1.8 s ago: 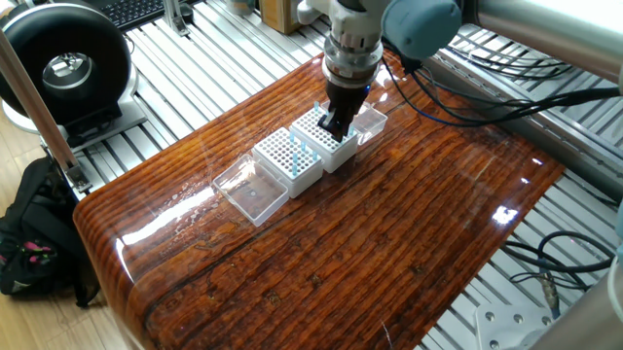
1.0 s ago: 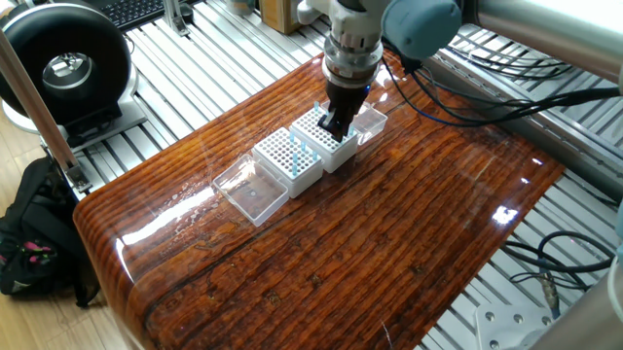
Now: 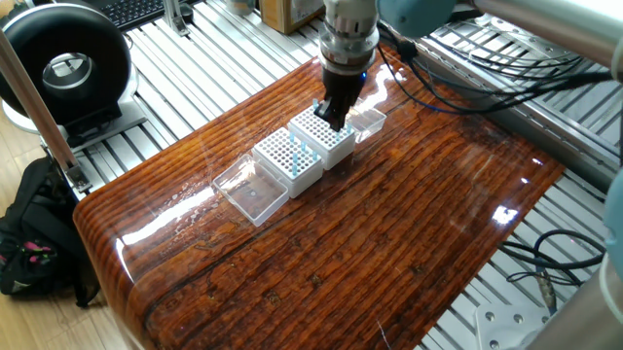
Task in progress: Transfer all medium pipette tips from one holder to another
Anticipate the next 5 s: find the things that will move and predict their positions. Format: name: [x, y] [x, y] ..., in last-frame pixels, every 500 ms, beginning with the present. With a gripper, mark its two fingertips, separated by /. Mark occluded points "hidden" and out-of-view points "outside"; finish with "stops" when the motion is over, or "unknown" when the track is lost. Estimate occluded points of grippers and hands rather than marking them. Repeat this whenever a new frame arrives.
blue pipette tip: [338, 136] [338, 136] [338, 136] [334, 131] [312, 108] [312, 108] [273, 143] [273, 143] [281, 152] stops
gripper: [332, 129]/[336, 125] [326, 118]/[330, 114] [319, 106]/[323, 102] [295, 99]/[299, 95] [270, 111]/[273, 109] [268, 128]/[269, 127] [275, 136]/[276, 136] [279, 140]/[279, 140] [279, 142]/[280, 142] [277, 144]/[281, 142] [274, 146]/[281, 141]

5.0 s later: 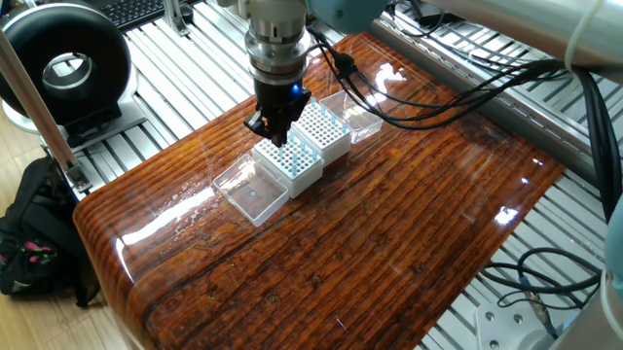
gripper: [275, 145]/[282, 140] [276, 145]/[283, 139] [273, 146]/[282, 140] [276, 136]/[283, 130] [300, 118]/[306, 112] [325, 112]/[333, 103] [336, 119]/[345, 109] [338, 128]/[347, 119] stops

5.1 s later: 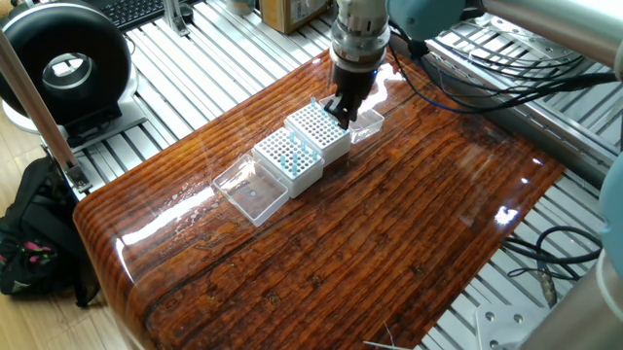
gripper: [341, 129]/[350, 120] [344, 130]/[353, 121] [345, 131]/[355, 122] [343, 133]/[353, 124] [340, 133]/[349, 125] [338, 134]/[347, 126] [341, 133]/[347, 127] [342, 133]/[348, 128] [343, 132]/[348, 128] [342, 127]/[347, 123] [338, 112]/[343, 109]

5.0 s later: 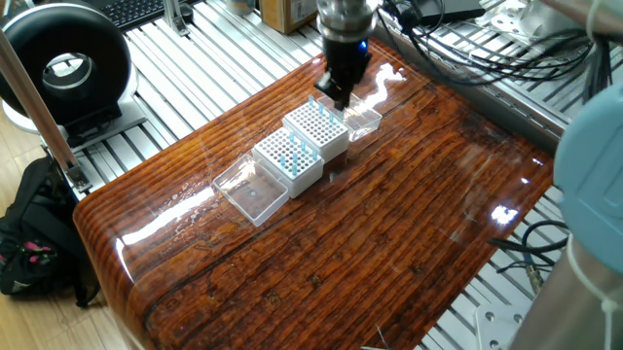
blue pipette tip: [341, 118] [339, 116] [333, 114] [316, 111] [293, 114] [292, 119] [286, 141] stops
gripper: [337, 111]/[342, 107] [315, 101]/[319, 99] [290, 105]/[294, 103] [280, 115]/[283, 113] [281, 124]/[284, 122] [283, 130]/[285, 129] [285, 132]/[287, 130] [282, 133]/[285, 131] [281, 133]/[284, 132] stops

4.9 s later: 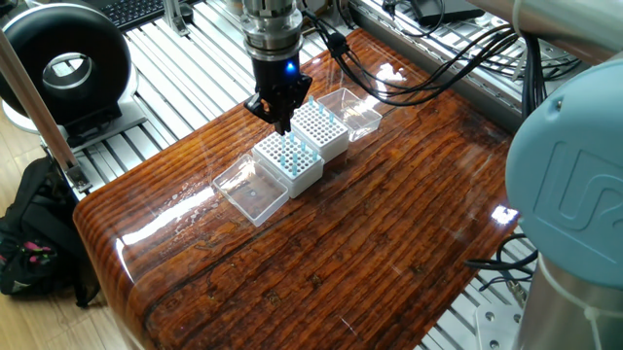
gripper: [281, 133]/[284, 132] [279, 135]/[286, 132] [278, 136]/[286, 131] [279, 135]/[287, 131] [277, 135]/[285, 131] [277, 136]/[286, 130] [281, 132]/[289, 126] [298, 114]/[307, 107] [323, 109]/[333, 99] [332, 113]/[343, 103] [332, 120]/[343, 111]

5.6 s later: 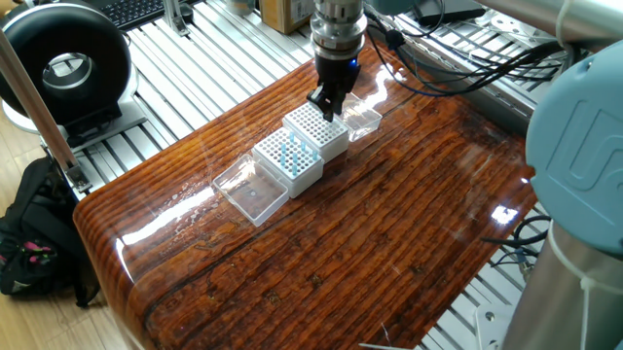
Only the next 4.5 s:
blue pipette tip: hidden hidden hidden hidden [329, 116] [319, 104] [315, 102] [309, 104] [280, 115] [277, 119]
gripper: [326, 121]/[335, 114] [327, 120]/[333, 115] [327, 120]/[333, 115] [327, 116]/[331, 112] [323, 107]/[327, 103] [311, 94]/[315, 90] [278, 89]/[283, 85] [264, 99]/[269, 96] [268, 106]/[272, 104] [274, 110]/[277, 108]

